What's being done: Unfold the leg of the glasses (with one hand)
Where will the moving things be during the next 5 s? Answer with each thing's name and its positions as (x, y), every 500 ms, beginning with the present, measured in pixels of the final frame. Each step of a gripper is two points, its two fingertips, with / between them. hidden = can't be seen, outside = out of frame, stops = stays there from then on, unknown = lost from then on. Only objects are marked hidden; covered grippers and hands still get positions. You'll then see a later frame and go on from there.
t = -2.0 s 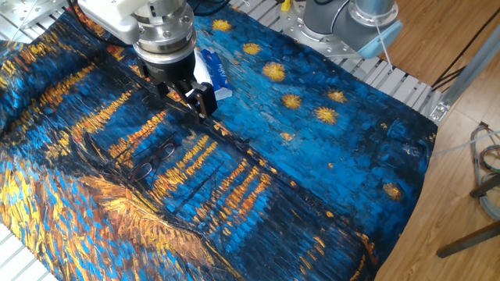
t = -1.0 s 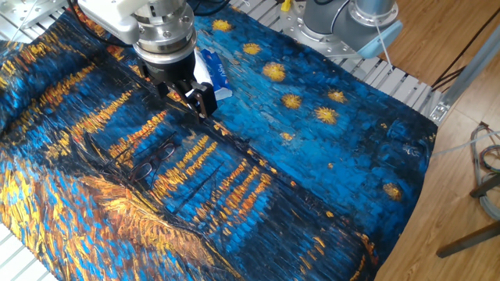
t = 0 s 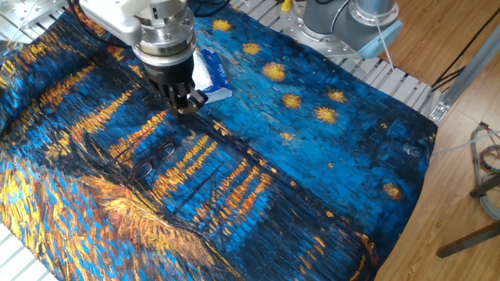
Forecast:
gripper: (179, 113)/(179, 113) (180, 113)/(180, 113) (184, 114)/(183, 114) (184, 113)/(184, 113) (188, 113)/(188, 113) (190, 118)/(190, 118) (187, 122)/(186, 122) (184, 125)/(183, 124) (183, 127)/(182, 127) (183, 127)/(183, 127) (184, 119)/(184, 119)

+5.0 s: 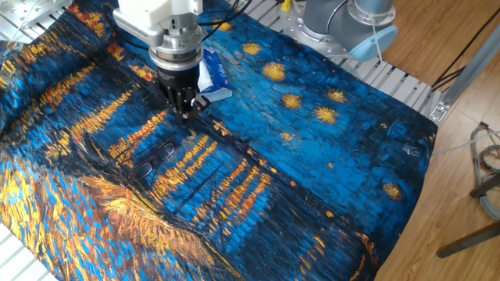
gripper: (183, 121)/(183, 121) (185, 114)/(185, 113) (180, 112)/(180, 112) (165, 122)/(165, 122) (157, 134)/(152, 131) (157, 142)/(151, 138) (157, 143)/(151, 139) (159, 145)/(152, 142) (156, 149)/(149, 146) (154, 154)/(146, 151) (152, 158)/(144, 155)

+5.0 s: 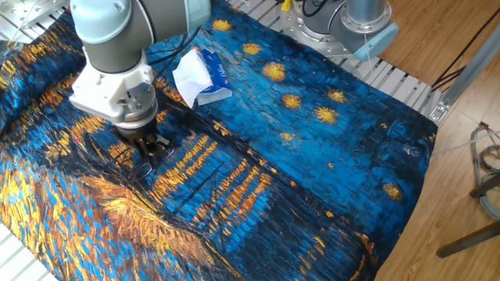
gripper: (152, 158)/(144, 155) (149, 162)/(140, 158) (150, 165)/(140, 162) (148, 168)/(137, 164) (143, 170)/(135, 167) (140, 170)/(135, 168) (139, 169)/(136, 167) (140, 164)/(138, 163) (139, 156)/(138, 156) (144, 155)/(135, 150) (151, 154)/(137, 148)

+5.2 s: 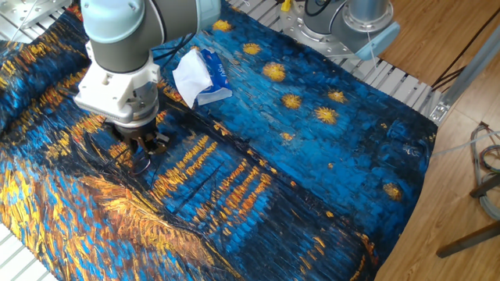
dark-framed glasses: (152, 155) (152, 155) (152, 155) (152, 155) (152, 154) (154, 147) (156, 139) (158, 130) (162, 127) (166, 130) (168, 132)
gripper: (149, 155)/(135, 150) (147, 159)/(135, 155) (143, 161)/(134, 158) (139, 162)/(134, 160) (136, 161)/(135, 160) (138, 153)/(137, 153) (139, 142)/(139, 142) (141, 132)/(141, 132) (147, 126)/(147, 126) (150, 138)/(149, 138) (152, 145)/(152, 145)

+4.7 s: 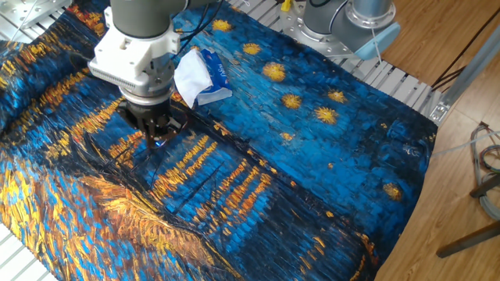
dark-framed glasses: (168, 132) (168, 133) (182, 118) (184, 108) (176, 115) (167, 126) (159, 138) (155, 148) (151, 156) stops
gripper: (152, 141)/(151, 140) (153, 145)/(152, 145) (160, 124)/(160, 124) (164, 108)/(163, 108) (154, 111)/(154, 111) (144, 122)/(144, 122) (139, 139)/(138, 139) (135, 148)/(135, 148) (132, 155)/(131, 155) (131, 158)/(130, 158) (130, 160)/(130, 160)

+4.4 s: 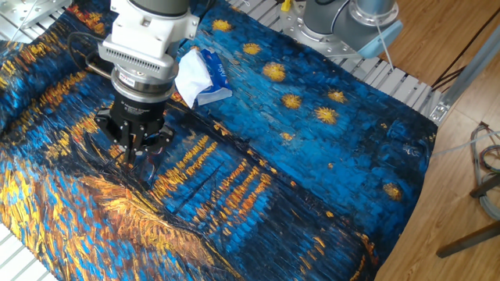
dark-framed glasses: (149, 159) (152, 157) (155, 155) (158, 154) (167, 159) (172, 160) (175, 160) (178, 160) stops
gripper: (131, 157)/(130, 157) (130, 159)/(130, 159) (135, 161)/(131, 160) (142, 161)/(131, 158) (145, 158)/(133, 155) (150, 157)/(138, 154) (166, 159)/(153, 154) (176, 152)/(165, 148) (179, 139)/(169, 134) (176, 125)/(168, 121) (176, 122)/(173, 120)

